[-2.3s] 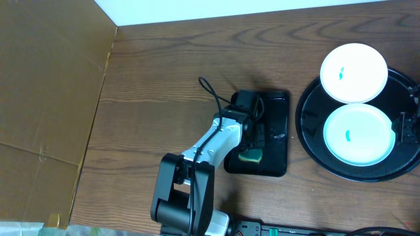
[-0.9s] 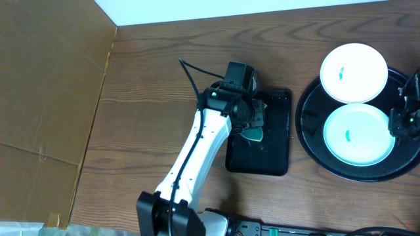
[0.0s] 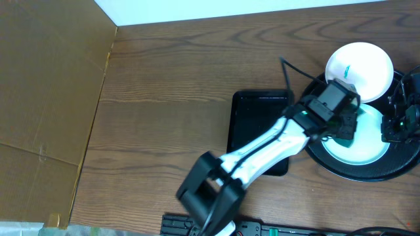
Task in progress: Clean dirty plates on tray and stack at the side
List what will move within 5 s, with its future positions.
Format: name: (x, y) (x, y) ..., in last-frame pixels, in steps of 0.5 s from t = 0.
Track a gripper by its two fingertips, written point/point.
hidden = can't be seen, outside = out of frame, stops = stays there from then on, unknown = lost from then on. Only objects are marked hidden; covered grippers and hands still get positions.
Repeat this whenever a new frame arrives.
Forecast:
green and yellow sponge: (346, 128) (354, 136) (335, 130) (342, 127) (355, 130) (348, 129) (335, 124) (340, 134) (354, 137) (343, 132) (332, 127)
left gripper: (352, 135)/(340, 131) (359, 140)/(346, 138) (340, 137)/(328, 134) (348, 133)/(335, 131) (359, 138)/(347, 134) (352, 138)/(341, 133) (340, 134)/(328, 129) (344, 140)/(331, 136) (357, 143)/(345, 139) (347, 140)/(335, 136) (338, 134)/(326, 132)

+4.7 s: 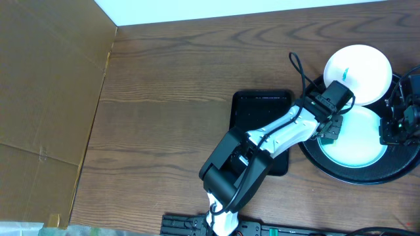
green and yellow sponge: (331, 128) (342, 131) (353, 138) (337, 139) (311, 135) (286, 131) (273, 132) (264, 134) (258, 135) stops
pale green plate: (352, 136) (352, 137) (353, 137) (352, 138) (351, 139) (349, 139) (346, 139) (342, 137) (333, 123) (305, 95) (266, 93)
left gripper: (337, 137)/(325, 134) (347, 139)/(335, 136) (359, 145)/(346, 142) (345, 144)/(332, 142) (319, 139)/(306, 138) (293, 135)/(281, 133) (277, 129)/(270, 136) (264, 124)/(263, 140) (256, 121)/(259, 144) stops
right gripper: (379, 130)/(383, 134) (379, 130)/(383, 134) (379, 130)/(383, 134) (379, 131)/(383, 134) (378, 131)/(382, 135) (377, 131)/(381, 135) (375, 130)/(379, 134) (373, 129)/(377, 133) (366, 116)/(370, 120) (340, 92)/(345, 97) (294, 92)/(299, 97)

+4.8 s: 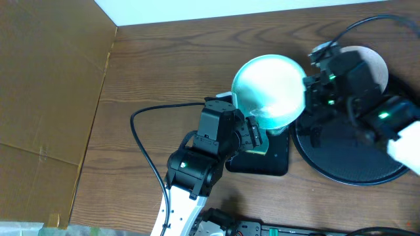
pale green plate: (269, 92) (263, 95) (265, 94) (270, 92) (271, 92) (270, 94) (270, 94) (271, 93) (274, 92) (277, 91) (280, 90)
right gripper: (303, 90)/(307, 95) (282, 96)/(287, 101) (277, 99)/(283, 103) (277, 101)/(283, 104) (275, 105)/(281, 106) (272, 109)/(279, 108) (270, 112)/(277, 110) (269, 113)/(276, 111) (270, 113)/(277, 111) (271, 113)/(278, 110) (277, 110)/(284, 108)

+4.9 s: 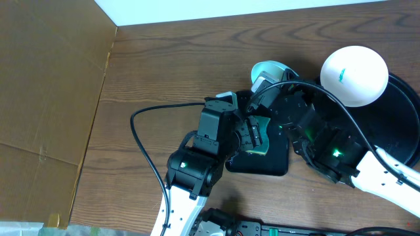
pale green plate: (277, 91) (295, 88) (313, 79) (419, 81) hidden hidden hidden hidden hidden hidden hidden
white plate: (354, 76) (354, 76) (354, 76) (354, 76) (354, 76) (354, 76) (354, 76) (354, 76) (353, 82) (352, 98) (350, 116)
right gripper: (271, 113)/(278, 110) (299, 98)/(305, 99) (346, 75)/(350, 80) outside outside outside (387, 62)/(395, 75) (374, 69)/(381, 77) (368, 77)/(374, 82) (372, 87)/(377, 92) (372, 101)/(377, 105)

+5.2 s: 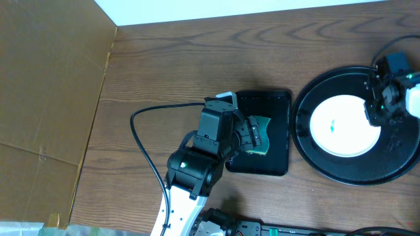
green and yellow sponge: (258, 135) (258, 135) (258, 135) (257, 130) (256, 125) (255, 123) (255, 123) (274, 114) (305, 99) (330, 117) (339, 119)
left gripper: (256, 122)/(259, 145) (259, 119)/(261, 142) (268, 135)/(251, 135) (266, 131)/(250, 131) (263, 127)/(250, 127) (262, 127)/(250, 126) (262, 127)/(249, 126) (279, 120)/(268, 116) (308, 108)/(300, 100) (332, 121)/(327, 113) (339, 123)/(335, 114)
right gripper: (366, 111)/(370, 116) (375, 104)/(381, 115) (376, 116)/(385, 123) (381, 113)/(387, 121) (385, 111)/(389, 119) (381, 111)/(385, 119) (370, 116)/(374, 122) (363, 118)/(368, 123) stops

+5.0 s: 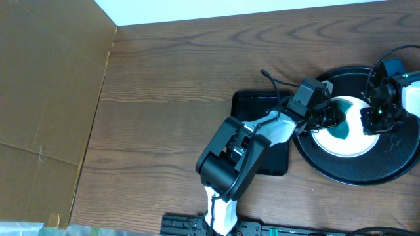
green and yellow sponge: (339, 119) (335, 122) (324, 122) (341, 122) (335, 123) (329, 124) (328, 125) (327, 127) (325, 130) (308, 128) (271, 132)
white plate: (345, 127) (345, 127) (346, 127) (356, 128) (357, 129) (353, 129) (349, 130) stops
round black tray: (356, 126) (355, 126) (356, 126) (365, 127) (366, 127) (362, 127) (358, 128) stops
left gripper: (339, 123)/(335, 114) (336, 125)/(331, 116) (324, 125)/(320, 116) (342, 125)/(338, 116) (334, 125)/(330, 117) (329, 126)/(325, 118) (328, 127)/(324, 119) (328, 129)/(321, 123) (328, 132)/(319, 128) (312, 129)/(301, 128) (277, 130)/(264, 130)
right gripper: (361, 120)/(366, 125) (360, 120)/(365, 125) (360, 120)/(364, 125) (364, 117)/(369, 122) (380, 110)/(385, 117) (377, 114)/(381, 120) (375, 119)/(379, 123) stops

